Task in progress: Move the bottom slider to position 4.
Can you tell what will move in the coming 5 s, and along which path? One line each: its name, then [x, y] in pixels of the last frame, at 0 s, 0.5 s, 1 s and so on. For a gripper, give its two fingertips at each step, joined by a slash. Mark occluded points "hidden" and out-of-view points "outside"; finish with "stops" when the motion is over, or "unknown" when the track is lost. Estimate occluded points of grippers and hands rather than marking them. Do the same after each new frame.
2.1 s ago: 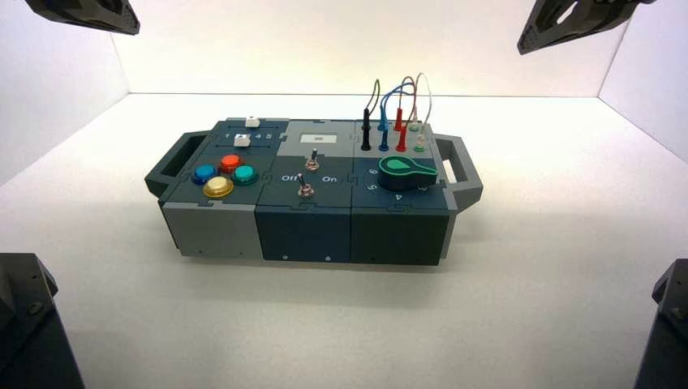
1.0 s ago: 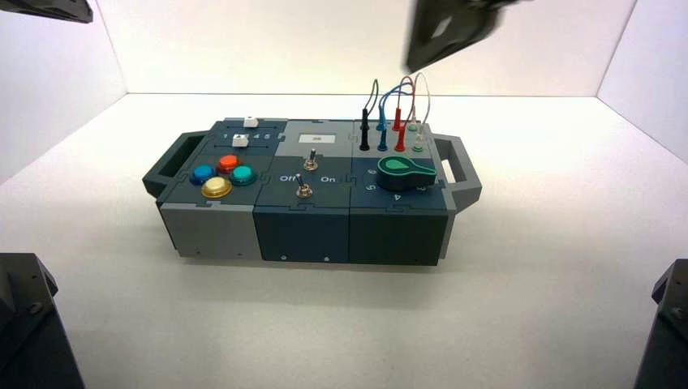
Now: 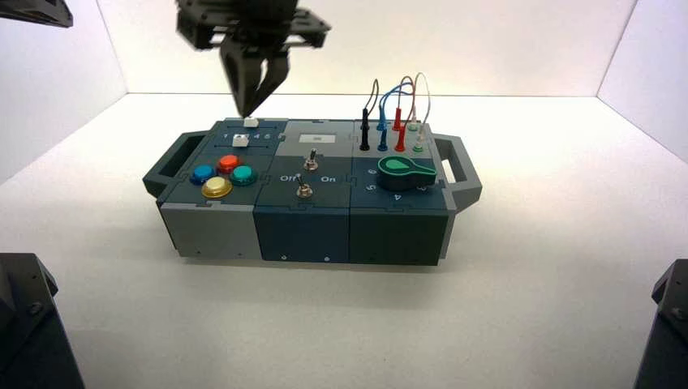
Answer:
robot's left gripper: [44, 19]/[44, 19] [41, 20]/[41, 20] [12, 5]/[12, 5] stops
robot's right gripper: [231, 112]/[231, 111] [202, 122]/[202, 122] [193, 127]/[193, 127] [207, 131]/[208, 131] [216, 129]/[216, 129] [217, 130]/[217, 130] [220, 135]/[221, 135] [220, 135]/[221, 135] [226, 138]/[227, 138] [226, 137]/[227, 137] [212, 112]/[212, 112]

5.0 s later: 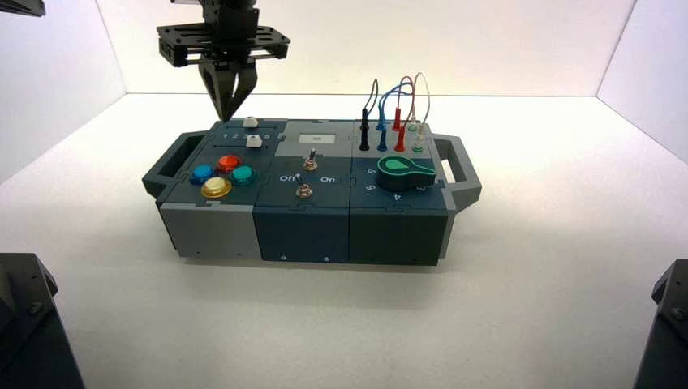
robot's right gripper: [212, 112]/[212, 112] [243, 120]/[243, 120] [258, 112]/[258, 112] [263, 129]/[263, 129] [255, 135]/[255, 135] stops

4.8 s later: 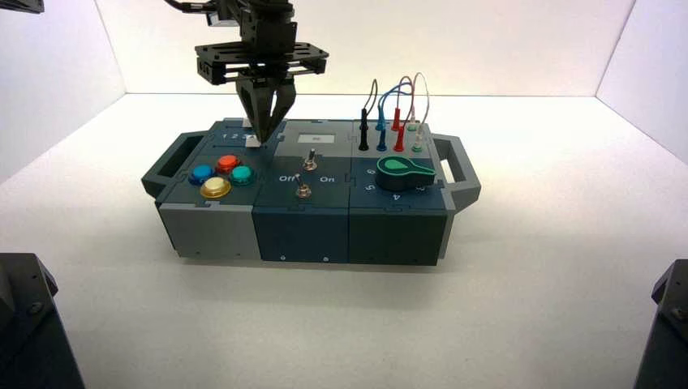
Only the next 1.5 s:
robot's right gripper: [252, 136]/[252, 136] [251, 135]/[252, 135] [273, 143]/[273, 142] unknown

